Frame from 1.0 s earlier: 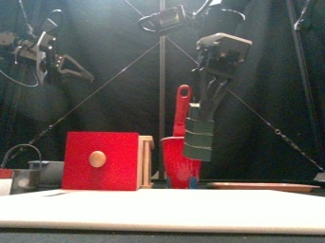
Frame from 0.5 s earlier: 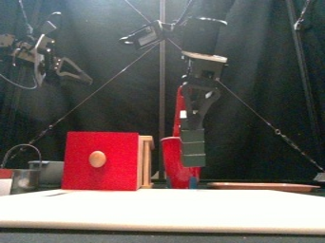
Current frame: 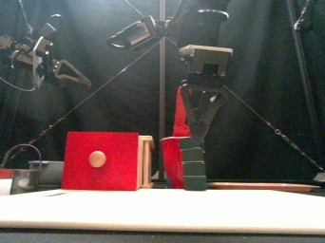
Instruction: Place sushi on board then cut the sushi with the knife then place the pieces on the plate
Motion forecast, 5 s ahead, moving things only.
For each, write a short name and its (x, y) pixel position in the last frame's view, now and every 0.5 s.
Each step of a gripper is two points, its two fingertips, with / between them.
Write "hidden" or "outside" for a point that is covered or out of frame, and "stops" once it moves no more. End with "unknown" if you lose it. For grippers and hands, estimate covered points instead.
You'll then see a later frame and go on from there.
green toy sushi roll: (193, 164) (193, 164) (193, 164) (193, 164) (193, 164) (180, 174) (173, 180) (173, 180) (172, 180) (189, 181) (200, 175)
robot's left gripper: (82, 86)/(82, 86) (79, 90)/(79, 90) (78, 91)/(78, 91) (77, 93)/(77, 93) (75, 97)/(75, 97) (75, 97)/(75, 97) (75, 97)/(75, 97) (72, 102)/(72, 102) stops
robot's right gripper: (187, 128)/(186, 117) (197, 102)/(209, 104) (193, 105)/(209, 121) (191, 118)/(211, 137) (172, 126)/(193, 146) (167, 94)/(189, 127) (179, 118)/(205, 144) (155, 112)/(199, 137) (143, 151)/(194, 162) (161, 162)/(201, 167) (164, 155)/(203, 159)

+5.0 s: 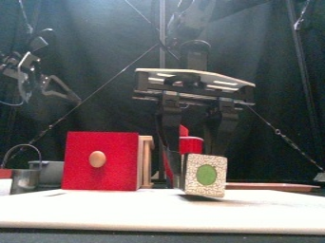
robot's left gripper: (70, 102)/(70, 102) (70, 101)/(70, 101) (73, 98)/(73, 98) (79, 87)/(79, 87) (81, 85)/(81, 85) (82, 82)/(82, 82) (82, 81)/(83, 81) (82, 82)/(82, 82) (79, 88)/(79, 88) (76, 94)/(76, 94) (75, 95)/(75, 95)
robot's right gripper: (164, 155)/(203, 159) (155, 117)/(196, 127) (191, 60)/(213, 84) (230, 30)/(236, 50) (249, 49)/(253, 70) (264, 16)/(255, 42) (232, 38)/(231, 57) (212, 54)/(216, 71) (188, 67)/(193, 82) (165, 93)/(173, 101) (169, 109)/(176, 111)

